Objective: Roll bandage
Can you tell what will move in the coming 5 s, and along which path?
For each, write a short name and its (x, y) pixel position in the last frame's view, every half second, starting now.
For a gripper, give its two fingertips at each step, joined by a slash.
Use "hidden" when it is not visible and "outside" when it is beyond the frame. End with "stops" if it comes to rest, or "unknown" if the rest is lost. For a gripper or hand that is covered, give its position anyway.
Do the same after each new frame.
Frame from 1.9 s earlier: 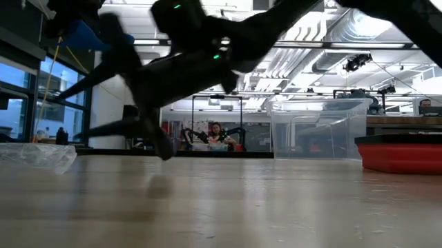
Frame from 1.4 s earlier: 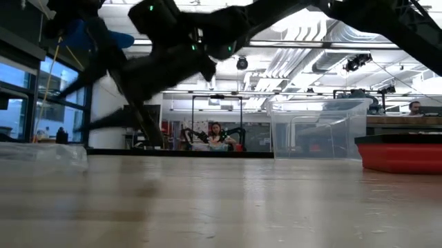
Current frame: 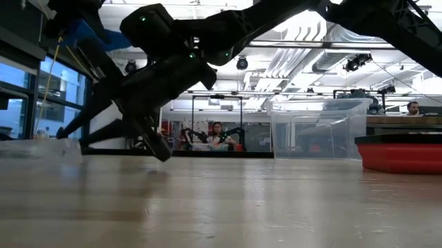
clear plastic bag: (37, 157) (113, 117) (164, 89) (177, 79) (154, 59) (148, 45) (153, 51) (151, 46) (140, 29) (142, 28) (130, 15)
blue bandage: (95, 37) (139, 15) (160, 1) (146, 1) hidden hidden (166, 7) (165, 6) (159, 9) (160, 11) (169, 10)
robot's left gripper: (107, 47)/(108, 45) (121, 51)/(122, 49) outside outside outside outside outside outside (186, 9)/(187, 7) (187, 17)/(188, 15) (194, 16)/(194, 13)
robot's right gripper: (62, 135)/(70, 144) (148, 45)/(148, 46) (184, 48)/(184, 48) (197, 43)/(197, 43) (179, 25)/(179, 25) (173, 9)/(173, 9) (179, 15)/(179, 15) (176, 9)/(176, 9) (176, 8)/(176, 8) (175, 0)/(175, 0) outside

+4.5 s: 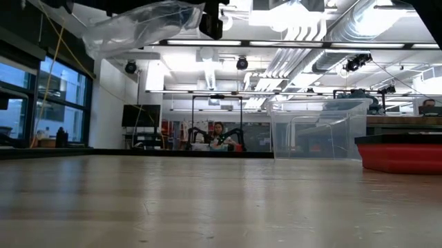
clear plastic bag: (142, 28) (130, 15) (159, 12) (179, 8) (188, 6) (193, 6) hidden hidden hidden hidden hidden
blue bandage: (160, 11) (169, 10) (171, 7) (174, 4) (177, 6) (178, 7) hidden hidden hidden hidden hidden
robot's left gripper: (187, 17)/(188, 15) (194, 16)/(194, 13) (189, 8)/(189, 6) (184, 2)/outside (183, 1)/outside outside outside outside outside outside outside
robot's right gripper: (175, 0)/(175, 0) outside (185, 15)/(185, 15) (183, 9)/(183, 9) (185, 7)/(185, 7) outside outside outside outside outside outside

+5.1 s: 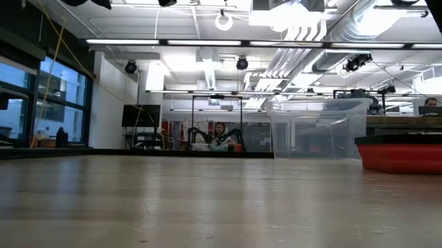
clear plastic bag: hidden hidden hidden hidden (177, 38) (178, 26) (184, 29) (186, 32) (184, 33) (182, 32) (178, 25)
blue bandage: hidden hidden hidden hidden (166, 27) (173, 11) (181, 19) (183, 24) (181, 24) (178, 22) (172, 16)
robot's left gripper: outside outside (180, 26)/(179, 14) (174, 38)/(173, 25) (164, 14)/outside outside (149, 15)/(160, 4) (160, 10)/(174, 6) (165, 9)/(180, 6) (166, 11)/(172, 10) (163, 4)/(163, 4)
robot's right gripper: outside outside (188, 22)/(188, 22) (183, 23)/(183, 23) (184, 23)/(184, 23) outside (198, 4)/(198, 4) (200, 16)/(200, 16) (194, 13)/(194, 13) (191, 7)/(191, 7) outside

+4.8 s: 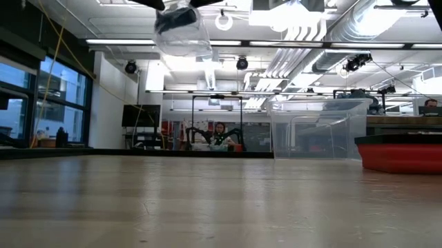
clear plastic bag: (182, 30) (173, 19) (158, 9) (149, 1) (164, 1) (178, 1) (199, 3) (171, 7) (159, 3) (168, 1) (173, 1)
blue bandage: (175, 19) (166, 12) hidden hidden hidden hidden hidden (181, 7) (168, 2) (177, 0) (182, 0)
robot's left gripper: (163, 9)/(164, 9) outside outside outside outside outside outside outside outside outside outside
robot's right gripper: (191, 5)/(191, 5) outside outside outside outside outside outside outside outside outside outside

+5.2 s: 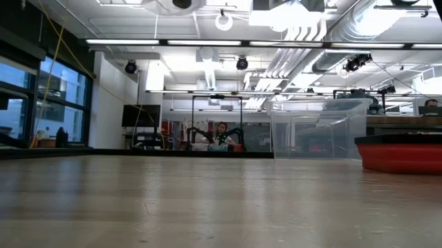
clear plastic bag: (174, 1) (180, 5) (180, 11) (180, 16) (180, 22) (180, 16) (180, 9) (181, 5) hidden hidden hidden
blue bandage: (182, 0) (184, 6) (182, 10) (180, 15) (178, 19) (182, 15) (186, 10) (191, 6) hidden hidden hidden

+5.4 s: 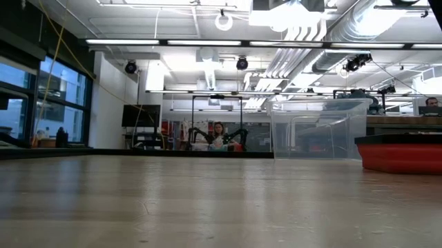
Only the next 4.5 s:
clear plastic bag: hidden hidden (200, 8) (184, 15) (182, 15) (178, 14) (180, 8) (178, 2) (167, 0) (175, 1)
blue bandage: hidden hidden (201, 4) (189, 13) (189, 13) (187, 11) (186, 5) (198, 0) hidden (198, 0)

